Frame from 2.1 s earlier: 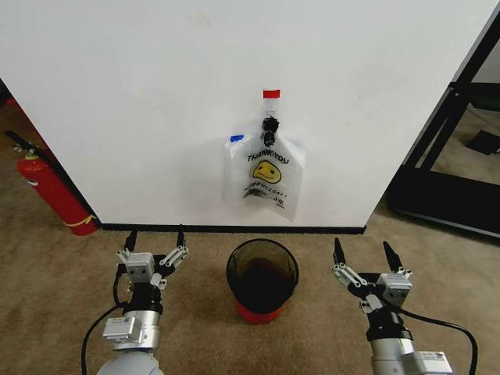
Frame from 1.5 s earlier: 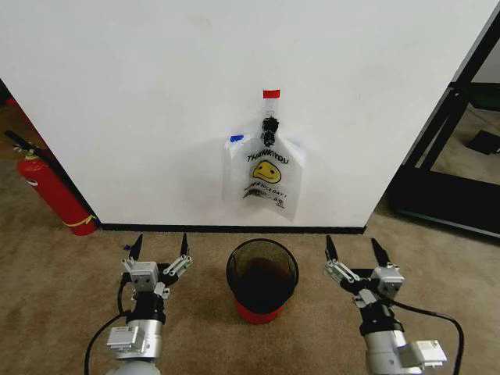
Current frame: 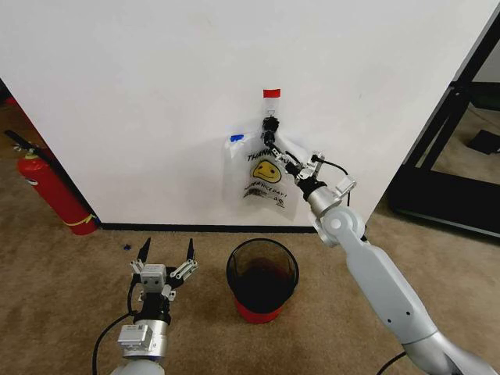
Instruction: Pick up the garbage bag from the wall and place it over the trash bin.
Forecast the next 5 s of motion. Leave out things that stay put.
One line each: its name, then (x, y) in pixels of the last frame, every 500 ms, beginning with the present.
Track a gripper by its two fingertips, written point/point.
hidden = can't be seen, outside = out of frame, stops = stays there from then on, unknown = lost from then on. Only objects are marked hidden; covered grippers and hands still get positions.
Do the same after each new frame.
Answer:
translucent plastic bag with smiley print and blue tape: (265, 174) (265, 174) (265, 174) (265, 174) (265, 174) (266, 173) (267, 176) (268, 180) (270, 184) (274, 190) (276, 192)
robot's left gripper: (151, 241)/(189, 241) (151, 239)/(189, 239) (154, 240)/(191, 240) (157, 241)/(194, 241) (154, 240)/(192, 240) (154, 239)/(192, 239) (155, 239)/(193, 239) (158, 239)/(196, 239) (162, 238)/(199, 239) (163, 236)/(201, 238) (164, 234)/(203, 235)
robot's right gripper: (285, 151)/(271, 143) (276, 152)/(262, 143) (272, 144)/(262, 136) (270, 141)/(269, 140) (272, 141)/(272, 141) (270, 155)/(269, 155) (269, 166)/(269, 166) (272, 189)/(272, 189) (277, 204)/(277, 204) (280, 225)/(280, 225) (281, 237)/(281, 238)

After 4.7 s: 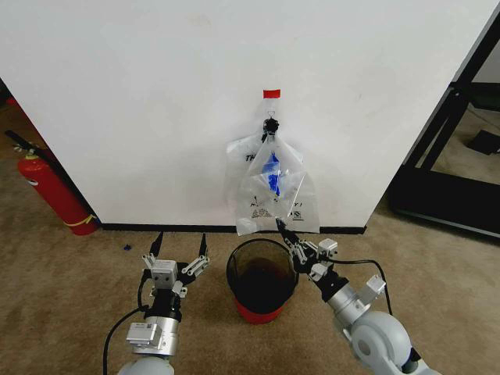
robot's left gripper: (164, 234)/(202, 236) (165, 234)/(203, 235) (168, 235)/(206, 237) (171, 236)/(208, 238) (181, 224)/(219, 229) (216, 198)/(250, 214) (271, 180)/(301, 202) (278, 178)/(306, 197) (279, 186)/(306, 202) (277, 185)/(290, 193) (281, 186)/(281, 186)
robot's right gripper: (281, 230)/(281, 230) (283, 242)/(283, 242) (285, 254)/(285, 254) (287, 262)/(287, 262) (297, 236)/(297, 236) (302, 232)/(302, 232) (306, 233)/(305, 233) (307, 235)/(307, 235) stops

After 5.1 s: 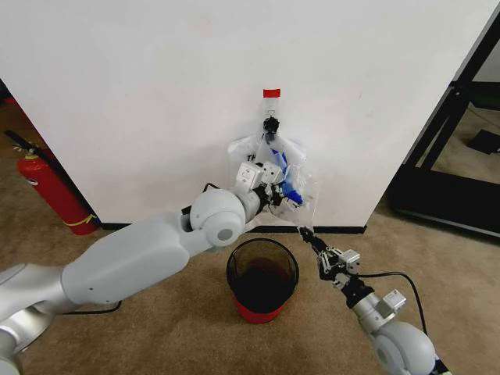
translucent plastic bag with smiley print and blue tape: (280, 191) (277, 191) (271, 191) (276, 192) (277, 193) (277, 193) (278, 193) (279, 192) (279, 192) (277, 199) (270, 213)
robot's left gripper: (280, 184)/(280, 184) (276, 179)/(276, 179) (268, 187)/(268, 187) (278, 188)/(278, 188) (280, 194)/(280, 194) (282, 196)/(282, 196) (283, 196)/(283, 196) (283, 196)/(283, 196) (279, 196)/(279, 196) (266, 206)/(267, 206) (248, 217)/(248, 217)
robot's right gripper: (310, 237)/(309, 237) (317, 236)/(312, 238) (335, 217)/(312, 226) (366, 176)/(334, 191) (315, 172)/(291, 191) (309, 180)/(288, 202) (304, 180)/(288, 198) (302, 189)/(298, 194) (305, 189)/(305, 189) (309, 216)/(309, 217) (299, 221)/(299, 221)

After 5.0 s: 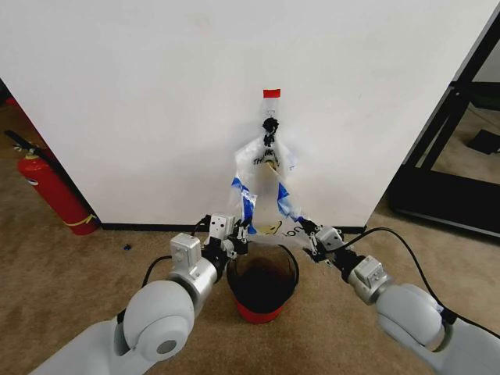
translucent plastic bag with smiley print and blue tape: (270, 213) (268, 208) (263, 217) (258, 249) (257, 264) (258, 266) (260, 266) (261, 264) (263, 278) (266, 285) (267, 290)
robot's left gripper: (248, 217)/(248, 217) (252, 190)/(252, 190) (248, 204)/(248, 204) (240, 227)/(240, 227) (240, 257)/(240, 257) (241, 266)/(241, 266) (258, 265)/(258, 265) (235, 270)/(235, 270) (241, 291)/(242, 291) (236, 303)/(236, 303) (242, 309)/(242, 309)
robot's right gripper: (299, 221)/(299, 221) (299, 195)/(299, 195) (293, 211)/(292, 211) (286, 239)/(286, 239) (292, 256)/(292, 256) (298, 266)/(298, 266) (300, 264)/(300, 264) (306, 272)/(306, 272) (306, 285)/(306, 285) (312, 293)/(312, 293) (314, 294)/(314, 294)

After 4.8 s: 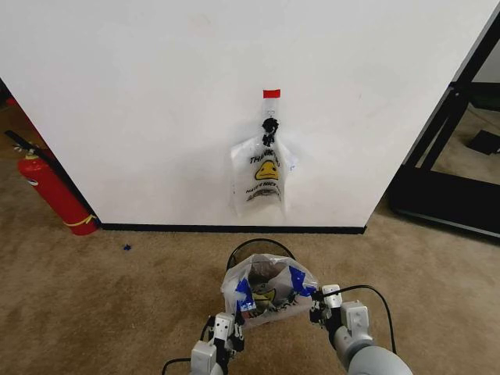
robot's left gripper: (239, 312)/(239, 312) (239, 312)/(239, 312) (240, 313)/(240, 313) (240, 313)/(240, 313) (243, 313)/(243, 313) (232, 311)/(248, 316) (216, 313)/(247, 326) (206, 287)/(239, 299) (215, 230)/(244, 244) (256, 223)/(273, 248) (247, 218)/(257, 241)
robot's right gripper: (312, 292)/(312, 292) (314, 296)/(314, 296) (315, 294)/(315, 294) (310, 292)/(310, 292) (311, 289)/(310, 289) (321, 290)/(308, 292) (329, 289)/(299, 297) (342, 284)/(308, 294) (360, 250)/(325, 254) (383, 245)/(344, 245) (397, 247)/(356, 246)

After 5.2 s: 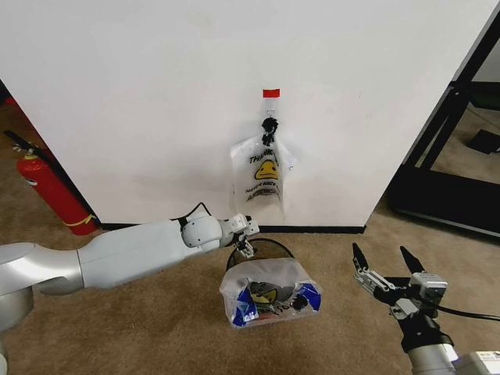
translucent plastic bag with smiley print and blue tape: (269, 292) (269, 292) (273, 295) (275, 285) (273, 273) (256, 254) (254, 260) (270, 267) (272, 269) stops
red and black trash bin: (262, 280) (262, 280) (264, 281) (262, 273) (257, 262) (238, 250) (235, 264) (251, 277) (253, 276) stops
robot's left gripper: (247, 225)/(256, 249) (256, 234)/(262, 253) (258, 242)/(260, 248) (258, 248)/(259, 249) (246, 229)/(247, 230) (213, 231)/(214, 231) (201, 244)/(203, 244) (224, 259)/(225, 259) stops
robot's right gripper: (397, 248)/(356, 246) (394, 250)/(354, 248) (390, 253)/(350, 251) (390, 252)/(350, 250) (391, 254)/(350, 251) (391, 255)/(350, 252) (386, 255)/(346, 252) (384, 260)/(344, 257) stops

